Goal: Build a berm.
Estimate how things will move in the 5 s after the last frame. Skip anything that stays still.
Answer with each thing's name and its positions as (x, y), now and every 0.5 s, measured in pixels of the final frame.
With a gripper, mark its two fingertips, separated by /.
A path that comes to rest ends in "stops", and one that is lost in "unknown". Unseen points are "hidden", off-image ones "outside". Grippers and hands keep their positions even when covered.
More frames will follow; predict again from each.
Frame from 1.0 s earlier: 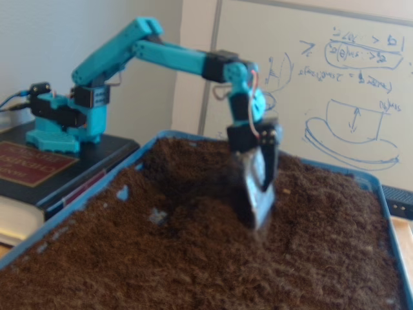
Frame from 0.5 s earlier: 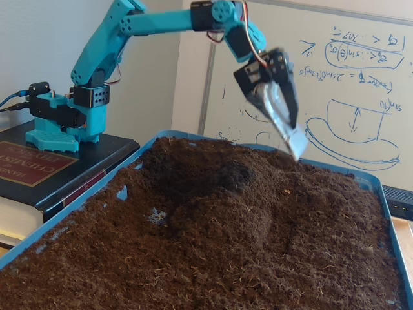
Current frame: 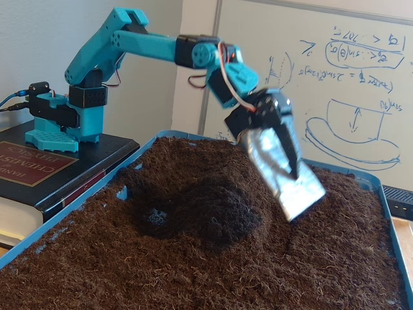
silver metal scoop: (284, 173) (263, 217) (269, 242) (263, 254) (253, 247) (242, 239) (229, 229) (253, 166) (266, 109) (220, 104) (171, 117)
black robot gripper: (296, 179)/(290, 178) (276, 223)/(270, 220) (283, 246)/(277, 242) (276, 258)/(270, 254) (265, 252)/(260, 248) (252, 245)/(247, 241) (237, 236)/(233, 232) (262, 174)/(257, 172) (276, 117)/(269, 118) (230, 112)/(224, 113) (180, 123)/(174, 124)

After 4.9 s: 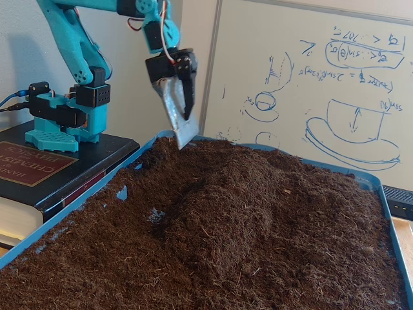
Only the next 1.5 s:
silver metal scoop: (177, 113) (146, 130) (136, 143) (133, 153)
black robot gripper: (187, 120)/(181, 121) (154, 137)/(148, 137) (143, 149)/(138, 148) (141, 158)/(136, 157)

